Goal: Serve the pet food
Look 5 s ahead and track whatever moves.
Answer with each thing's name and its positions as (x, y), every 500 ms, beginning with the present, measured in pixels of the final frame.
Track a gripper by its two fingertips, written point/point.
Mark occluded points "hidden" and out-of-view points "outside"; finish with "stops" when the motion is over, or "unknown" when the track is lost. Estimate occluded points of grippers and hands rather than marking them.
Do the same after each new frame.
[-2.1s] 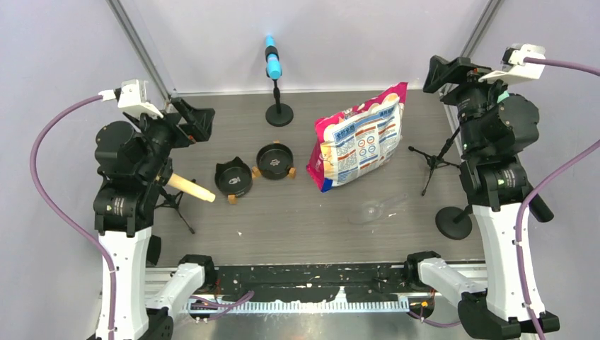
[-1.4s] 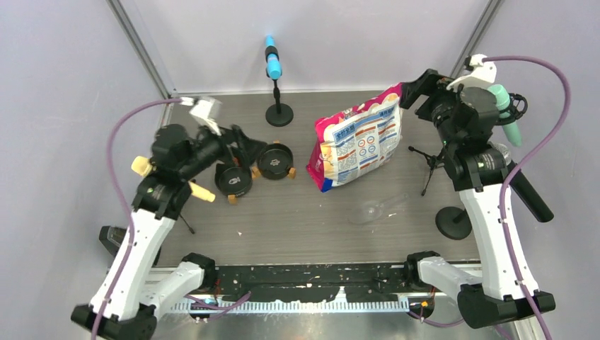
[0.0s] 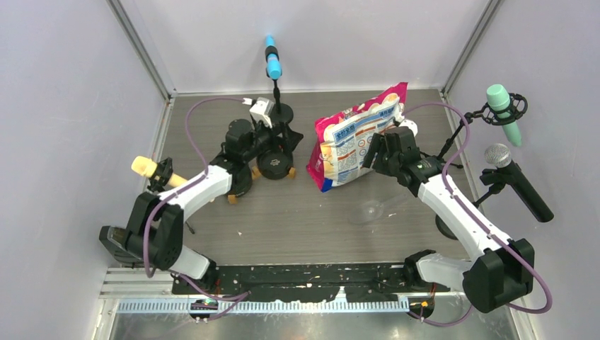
pink pet food bag: (358, 141) (353, 138) (347, 135) (343, 133) (343, 133) (343, 133) (343, 133) (343, 133) (343, 135) (342, 139) (342, 142)
robot's left gripper: (285, 129)/(302, 135) (312, 125)/(326, 125) (317, 140)/(326, 140) (317, 150)/(325, 151) (301, 108)/(315, 110) (303, 111)/(315, 110) (285, 107)/(298, 106) (273, 110)/(287, 110) (277, 112)/(290, 111) (283, 112)/(295, 110) (319, 102)/(329, 101)
robot's right gripper: (365, 160)/(384, 166) (365, 164)/(384, 170) (366, 155)/(384, 161) (366, 143)/(382, 149) (375, 110)/(392, 117) (341, 114)/(362, 117) (339, 131)/(356, 129) (351, 130)/(356, 129) (351, 132)/(351, 132) (341, 138)/(355, 136) (362, 101)/(380, 103)

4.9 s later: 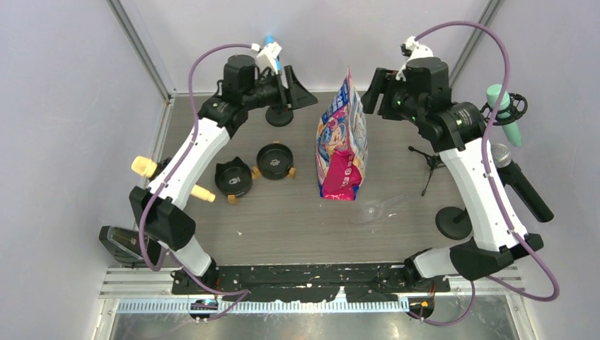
robot's left gripper: (307, 102)/(318, 100) (336, 97)/(343, 96) (336, 103)/(342, 101) (336, 103)/(343, 102) (335, 100)/(342, 98) (330, 97)/(338, 94) (331, 96)/(339, 92) (335, 94)/(342, 90) (337, 99)/(344, 96) (337, 109)/(340, 108) (340, 108)/(340, 108)
robot's right gripper: (361, 102)/(384, 104) (349, 104)/(358, 106) (347, 110)/(351, 111) (354, 114)/(355, 115) (346, 113)/(359, 116) (339, 120)/(358, 124) (336, 118)/(355, 123) (339, 122)/(348, 125) (342, 121)/(344, 122) (342, 121)/(345, 122) (339, 124)/(352, 127)

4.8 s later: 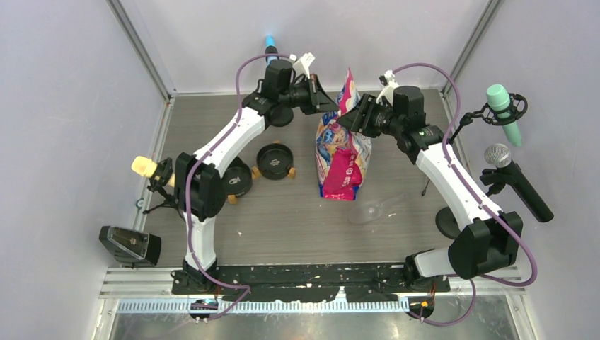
robot's left gripper: (339, 108)/(339, 108) (346, 98)/(346, 98) (332, 108)/(339, 106) (332, 108)/(335, 107) (335, 106)/(337, 105) (341, 111)/(342, 111) stops
robot's right gripper: (340, 123)/(349, 126) (348, 118)/(361, 122) (354, 111)/(368, 117) (352, 113)/(366, 118) (351, 113)/(365, 119) (350, 115)/(364, 120) (341, 109)/(355, 115) (341, 104)/(353, 110) (338, 101)/(351, 107) (344, 102)/(351, 105) (348, 103)/(348, 103)

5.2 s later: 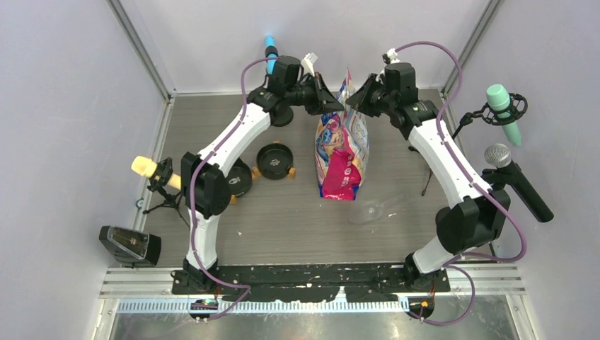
robot's left gripper: (344, 108)/(344, 108) (344, 107)/(344, 107) (338, 108)/(338, 108) (337, 108)/(337, 108) (338, 107)/(338, 107) (338, 106)/(338, 106) (338, 105)/(338, 105) (337, 106)/(337, 106) (335, 105)/(335, 105) (328, 103)/(328, 103) (327, 102)/(327, 102)
robot's right gripper: (349, 104)/(349, 104) (355, 105)/(355, 105) (370, 107)/(370, 107) (340, 97)/(359, 102) (334, 99)/(347, 103) (343, 102)/(352, 105) (340, 103)/(349, 104) (343, 108)/(348, 108) (356, 105)/(356, 105) (371, 104)/(371, 104) (366, 105)/(366, 105)

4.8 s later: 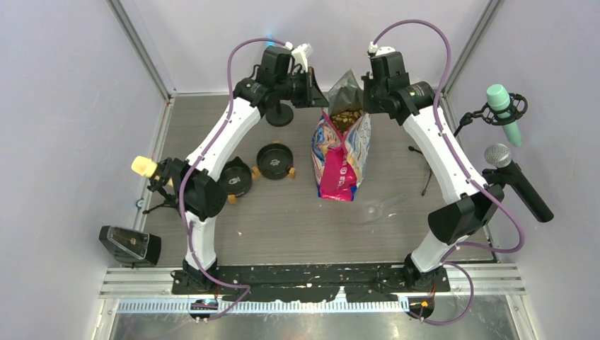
clear plastic scoop: (374, 210) (374, 210) (374, 210) (374, 210) (374, 210) (374, 210) (374, 210) (374, 210) (376, 211) (378, 196) (381, 162)
robot's left gripper: (328, 103)/(328, 103) (324, 100)/(324, 100) (321, 96)/(326, 96) (317, 93)/(334, 94) (306, 91)/(330, 94) (275, 91)/(301, 96) (274, 114)/(299, 117) (273, 119)/(298, 122) (274, 121)/(299, 124) (271, 119)/(296, 123) (258, 87)/(286, 91)
robot's right gripper: (368, 105)/(368, 105) (365, 105)/(365, 105) (359, 105)/(365, 105) (346, 107)/(366, 107) (356, 102)/(382, 103) (393, 138)/(406, 142) (377, 170)/(392, 177) (376, 192)/(393, 200) (377, 202)/(394, 211) (381, 200)/(387, 204) (396, 133)/(404, 136)

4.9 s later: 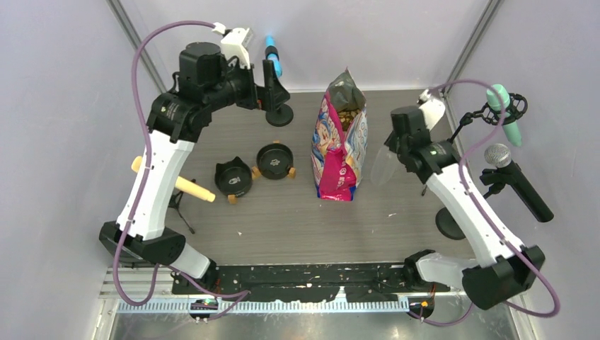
clear plastic scoop: (384, 163) (355, 149) (326, 134) (324, 137) (323, 140) (322, 141) (317, 131) (299, 101) (307, 104) (309, 116) (310, 129)
robot's left gripper: (261, 88)/(289, 93) (237, 81)/(266, 82) (290, 82)/(306, 83) (297, 93)/(309, 86) (296, 108)/(303, 105) (296, 118)/(300, 116) (296, 117)/(300, 115) (269, 86)/(273, 85) (274, 85)/(277, 85) (280, 95)/(282, 95) (281, 98)/(282, 99)
robot's right gripper: (395, 138)/(402, 142) (377, 86)/(385, 86) (309, 115)/(315, 109) (302, 119)/(307, 112) (300, 127)/(304, 120) (301, 131)/(304, 123) (299, 134)/(308, 116) (313, 118)/(336, 95) (316, 110)/(329, 93) (304, 118)/(307, 108) (306, 118)/(306, 116)

